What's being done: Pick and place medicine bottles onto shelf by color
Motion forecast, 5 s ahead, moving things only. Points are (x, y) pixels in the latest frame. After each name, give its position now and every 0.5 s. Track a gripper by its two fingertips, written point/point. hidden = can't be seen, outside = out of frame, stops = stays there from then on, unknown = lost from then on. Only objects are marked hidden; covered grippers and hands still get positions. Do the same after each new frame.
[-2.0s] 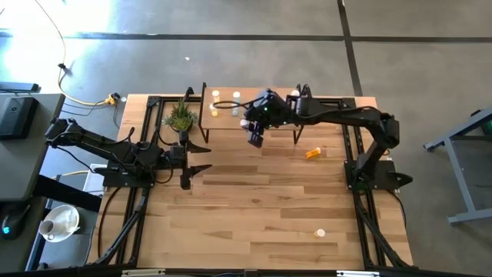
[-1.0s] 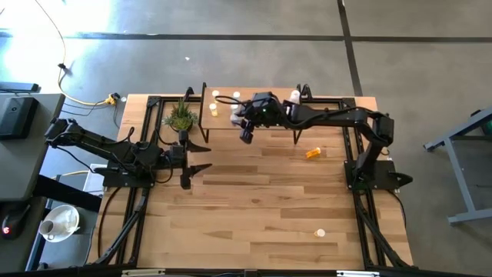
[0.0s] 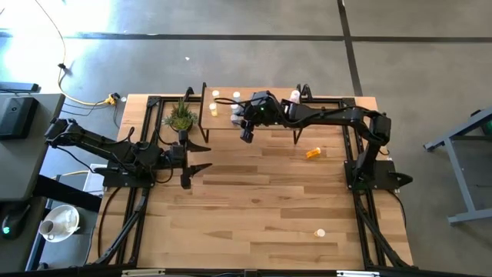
robot's right gripper: (233, 121)/(234, 116) (234, 120)/(235, 114) (234, 119)/(235, 114) (233, 119)/(236, 112) (233, 116)/(236, 108) (247, 111)/(250, 104) (275, 141)/(279, 134) (295, 181)/(298, 172) (311, 200)/(314, 191) (303, 196)/(306, 187) (290, 153)/(296, 145)

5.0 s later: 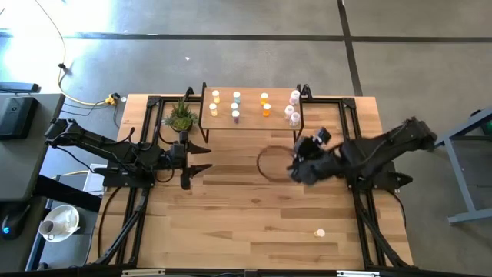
robot's right gripper: (290, 153)/(296, 145) (277, 114)/(283, 107) (277, 95)/(283, 89) (272, 99)/(278, 93) (274, 110)/(280, 104) (277, 117)/(283, 111) (278, 119)/(285, 114) (277, 121)/(283, 116) (279, 117)/(286, 112) (282, 115)/(290, 111) (280, 114)/(286, 109)

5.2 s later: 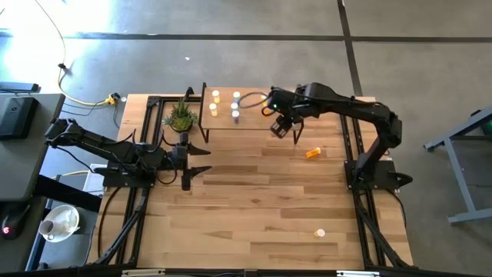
robot's right gripper: (282, 121)/(288, 115) (291, 139)/(296, 132) (292, 157)/(296, 148) (299, 164)/(303, 155) (319, 181)/(323, 173) (326, 196)/(331, 188) (328, 208)/(332, 200) (330, 217)/(334, 209) (332, 230)/(336, 222) (327, 240)/(331, 232) (320, 240)/(323, 232)

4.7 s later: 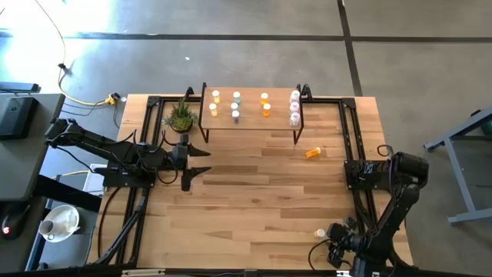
pale yellow medicine bottle with white cap: (319, 233) (319, 233) (319, 233) (320, 233) (316, 232) (309, 230) hidden hidden hidden hidden hidden
robot's left gripper: (211, 155)/(212, 168) (211, 155)/(212, 168) (211, 155)/(212, 168) (211, 155)/(212, 168) (211, 155)/(212, 168) (211, 155)/(212, 168) (211, 155)/(212, 168) (212, 158)/(212, 171) (219, 164)/(219, 177) (230, 173)/(229, 186) (236, 176)/(234, 189)
robot's right gripper: (325, 241)/(328, 234) (318, 239)/(321, 231) (314, 236)/(317, 228) (317, 236)/(319, 231) (313, 235)/(315, 231) (299, 230)/(300, 226) (278, 224)/(279, 219) (255, 210)/(256, 206) (244, 197)/(244, 192) (235, 191)/(235, 187) (233, 189)/(234, 185)

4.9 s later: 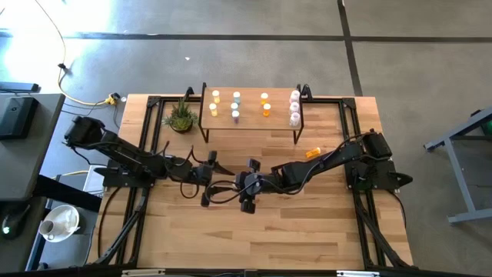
pale yellow medicine bottle with white cap: hidden hidden (233, 181) (233, 181) (233, 179) (231, 172) (221, 149) (219, 127) (217, 124) (215, 121) (211, 121)
robot's left gripper: (235, 176)/(233, 189) (236, 177)/(234, 190) (236, 178)/(235, 188) (236, 180)/(235, 186) (236, 181)/(235, 186) (234, 172)/(233, 178) (225, 147)/(226, 152) (222, 125)/(224, 130) (213, 117)/(215, 121) stops
robot's right gripper: (233, 189)/(234, 185) (231, 189)/(232, 184) (230, 186)/(230, 181) (229, 185)/(230, 180) (229, 186)/(231, 178) (232, 182)/(234, 171) (233, 170)/(235, 158) (238, 147)/(241, 135) (242, 138)/(246, 126) stops

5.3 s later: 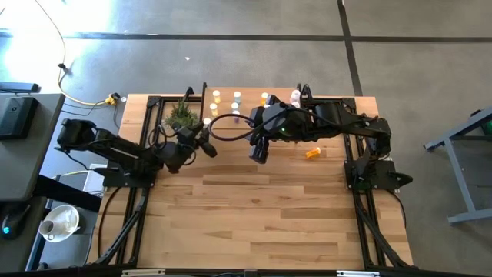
pale yellow medicine bottle with white cap: (208, 124) (213, 122) (213, 119) stops
robot's left gripper: (208, 120)/(212, 123) (212, 119)/(217, 121) (212, 115)/(216, 116) (212, 113)/(216, 114) (212, 112)/(216, 114) (212, 113)/(218, 114) (212, 113)/(220, 115) (212, 114)/(222, 117) (211, 112)/(221, 115) (207, 110)/(217, 114) (210, 116)/(219, 121)

